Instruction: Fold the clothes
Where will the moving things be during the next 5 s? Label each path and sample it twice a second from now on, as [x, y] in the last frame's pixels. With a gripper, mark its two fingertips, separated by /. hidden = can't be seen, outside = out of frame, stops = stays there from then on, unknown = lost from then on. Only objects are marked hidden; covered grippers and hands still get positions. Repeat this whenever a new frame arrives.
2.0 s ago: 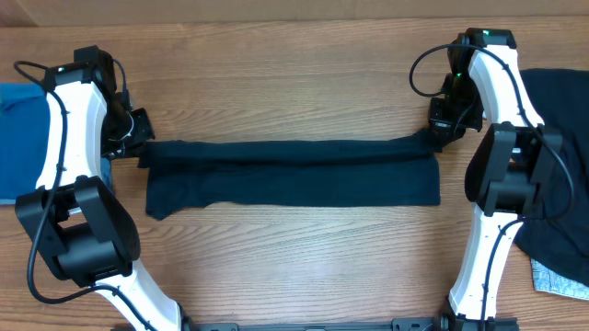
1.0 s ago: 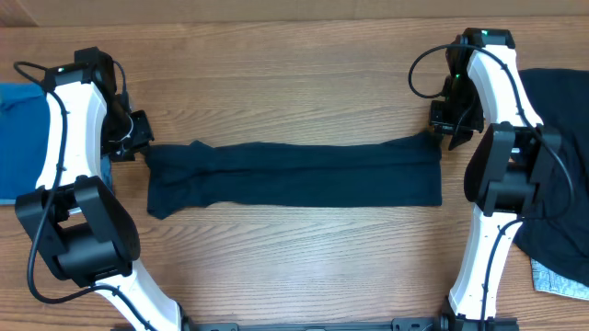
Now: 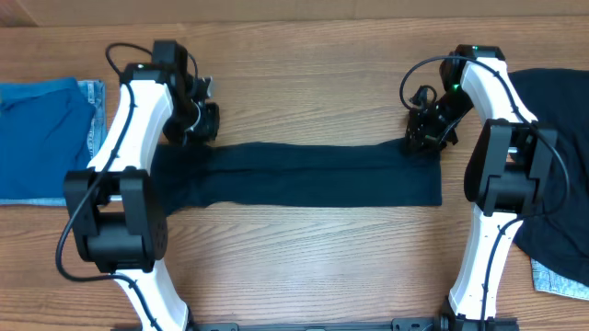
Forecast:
dark navy garment: [291, 176] [291, 176] [291, 176] [291, 176] [289, 177] [289, 177] [289, 177] [289, 177] [295, 175] [319, 171] [306, 169]
robot's left gripper: [212, 138]/[213, 137] [208, 165]/[209, 165] [197, 166]/[198, 165] [197, 166]/[198, 165] [196, 165]/[197, 165] [196, 165]/[197, 165] [196, 166]/[197, 165] [196, 166]/[197, 165] [197, 166]/[200, 165] [179, 127]/[189, 125] [179, 127]/[188, 125]
robot's right gripper: [402, 153]/[411, 156] [402, 160]/[411, 163] [408, 159]/[418, 162] [418, 158]/[432, 165] [440, 156]/[457, 167] [431, 153]/[449, 166] [407, 168]/[421, 180] [407, 171]/[414, 177] [418, 167]/[418, 168] [459, 149]/[459, 149] [410, 137]/[410, 138]

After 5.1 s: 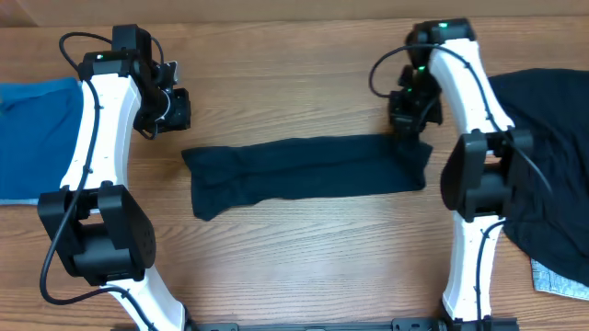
dark navy garment: [304, 169] [291, 171] [287, 171] [287, 172] [288, 172] [290, 172] [291, 172] [266, 170] [233, 167] [234, 167] [256, 169]
robot's left gripper: [179, 127]/[188, 125] [179, 127]/[188, 125] [179, 127]/[188, 125] [179, 127]/[188, 126] [175, 138]/[193, 134] [192, 181]/[217, 174] [202, 177]/[209, 175] [169, 182]/[170, 182] [124, 149]/[124, 149] [209, 145]/[209, 145] [271, 143]/[271, 143]
robot's right gripper: [399, 139]/[399, 139] [342, 153]/[347, 153] [327, 158]/[334, 157] [310, 163]/[323, 160] [381, 129]/[397, 130] [404, 126]/[420, 128] [405, 129]/[421, 131] [405, 129]/[421, 131] stops

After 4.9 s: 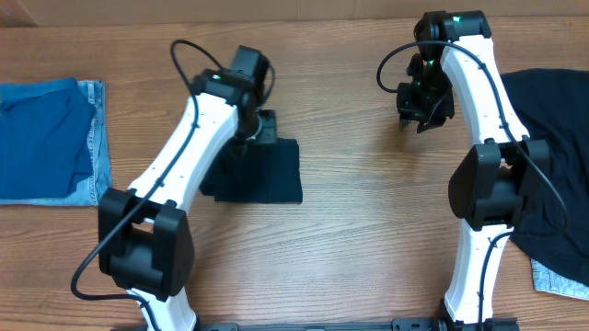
dark navy garment: [252, 169] [271, 167] [268, 166] [268, 166] [268, 166] [268, 171] [268, 178] stops
robot's left gripper: [261, 143]/[261, 143] [295, 147]/[316, 146] [227, 134]/[247, 130] [149, 131]/[170, 121] [151, 130]/[171, 120] [139, 131]/[160, 119] [139, 132]/[160, 120] [139, 133]/[161, 121] [159, 129]/[180, 119] [214, 132]/[235, 130] [234, 178]/[254, 177]
robot's right gripper: [400, 129]/[417, 132] [399, 129]/[416, 132] [364, 134]/[378, 134] [284, 165]/[297, 155] [250, 191]/[262, 175] [244, 183]/[257, 168] [261, 190]/[263, 188] [244, 236]/[250, 224] [272, 178]/[282, 172] [295, 150]/[306, 147] [299, 159]/[316, 155]

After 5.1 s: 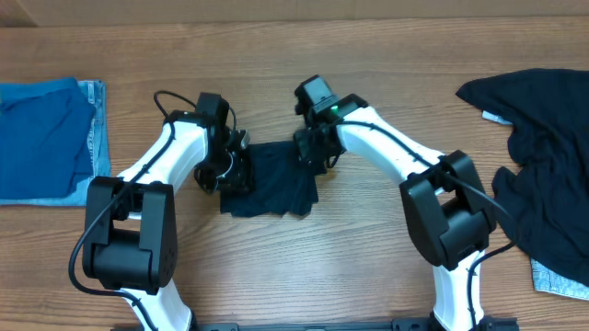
dark navy garment: [269, 177] [269, 178] [267, 177] [264, 177] [263, 177] [270, 175] [279, 172] [284, 171] stops
robot's left gripper: [233, 185]/[253, 185] [229, 190]/[248, 188] [226, 141]/[248, 140] [230, 140]/[250, 138] [233, 151]/[253, 149] [233, 148]/[253, 147] [229, 154]/[250, 152] [226, 154]/[248, 152] [227, 144]/[253, 144] [255, 132]/[273, 151] [267, 140]/[281, 163]
robot's right gripper: [303, 155]/[321, 151] [327, 150]/[347, 148] [310, 139]/[324, 138] [271, 173]/[272, 173] [257, 184]/[259, 184] [263, 211]/[269, 213] [277, 194]/[288, 199] [286, 189]/[300, 192] [317, 163]/[338, 161] [322, 166]/[344, 164] [325, 165]/[347, 164]

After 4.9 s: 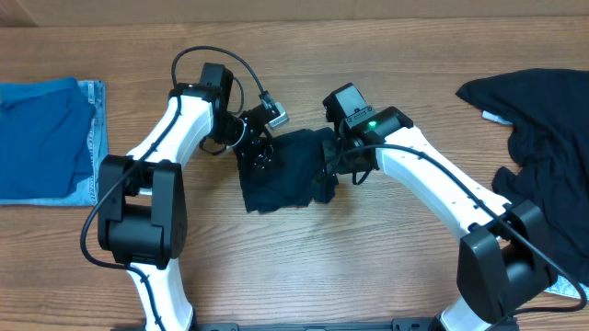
dark navy garment: [285, 170] [286, 170] [245, 149] [191, 138] [130, 134] [89, 128] [61, 123] [41, 126] [40, 134] stops
robot's left gripper: [270, 141]/[283, 164] [259, 144]/[275, 165] [246, 152]/[248, 152] [177, 133]/[180, 133] [109, 129]/[113, 129] [81, 116]/[85, 116] [24, 130]/[28, 129] [9, 134]/[15, 131] outside/[28, 126] outside/[33, 122] [60, 129]/[101, 106]

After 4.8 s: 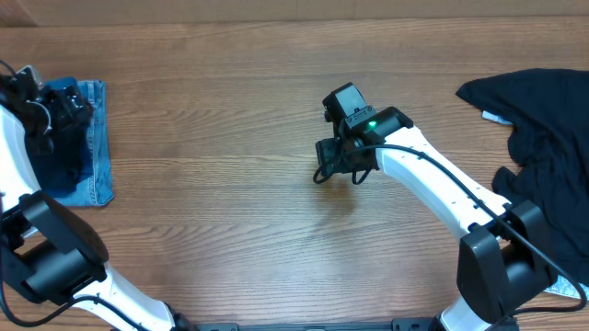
robot's left gripper: [50, 134]/[89, 108] [52, 127]/[99, 108] [47, 125]/[79, 116] [69, 123]/[73, 122] [61, 104]/[67, 103] [32, 102]/[53, 95] [23, 97]/[65, 82] [12, 100]/[49, 86] [62, 116]/[85, 108] [45, 86]/[91, 70] outside/[7, 90]

